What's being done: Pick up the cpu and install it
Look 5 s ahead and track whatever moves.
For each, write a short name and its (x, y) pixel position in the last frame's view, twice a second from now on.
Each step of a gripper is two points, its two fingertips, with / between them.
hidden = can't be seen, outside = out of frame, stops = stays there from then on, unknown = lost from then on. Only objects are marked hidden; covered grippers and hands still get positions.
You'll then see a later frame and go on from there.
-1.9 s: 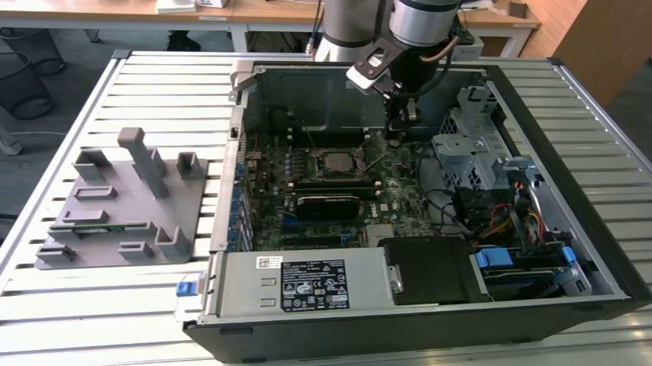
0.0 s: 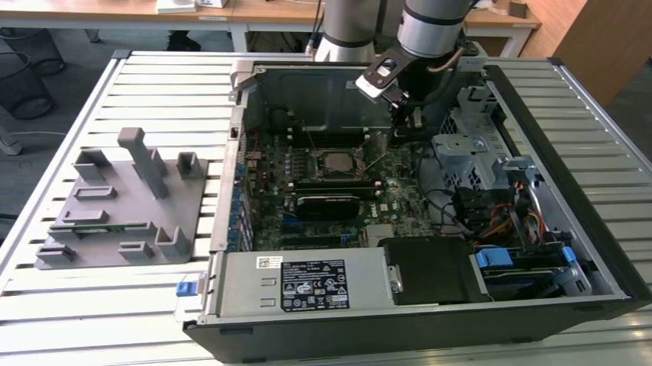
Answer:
metal CPU socket locking lever: (374, 164) (374, 164) (373, 163) (372, 162) (370, 161) (369, 160) (367, 159) (365, 159) (362, 158) (359, 157) (357, 157)
gripper: (394, 151)/(394, 151) (393, 153)/(393, 153) (389, 153)/(389, 153) (386, 153)/(386, 153) (384, 153)/(384, 153) (381, 153)/(381, 153) (378, 153)/(378, 153) (374, 153)/(374, 153) (370, 153)/(370, 153) (365, 153)/(365, 153) (360, 153)/(360, 153)

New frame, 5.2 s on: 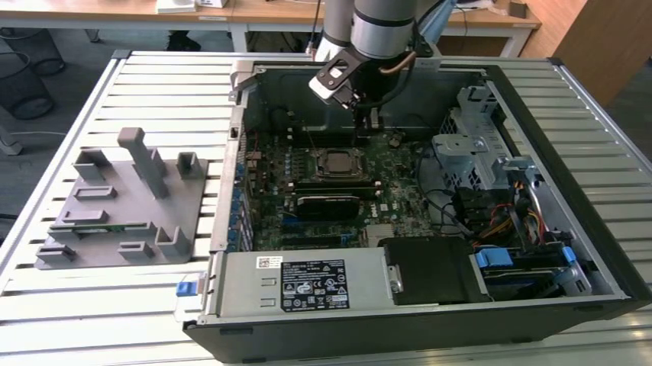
metal CPU socket locking lever: (356, 157) (352, 157) (349, 158) (347, 160) (344, 162) (342, 164) (340, 166) (339, 168) stops
gripper: (358, 153)/(358, 153) (353, 154)/(353, 154) (346, 156)/(346, 156) (339, 159)/(339, 159) (335, 161)/(335, 161) (331, 163)/(331, 163) (327, 165)/(327, 165) (324, 167)/(324, 167) stops

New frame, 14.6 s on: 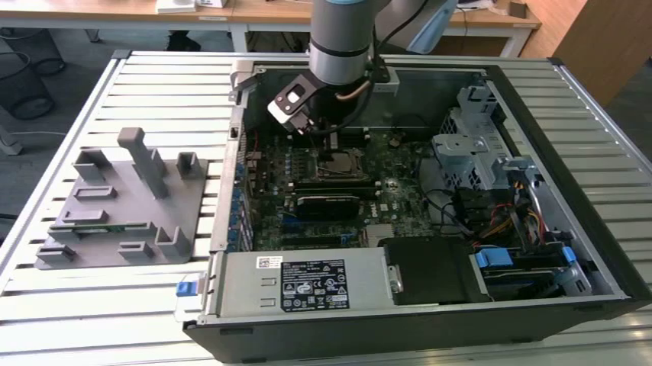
gripper: (324, 169)/(324, 169) (329, 169)/(329, 169) (334, 169)/(334, 169) (338, 169)/(338, 169) (342, 169)/(342, 168) (344, 169)/(344, 168) (345, 168)/(345, 168) (345, 166)/(345, 166) (346, 164)/(346, 163) (347, 160)/(347, 160) (347, 157)/(347, 157)

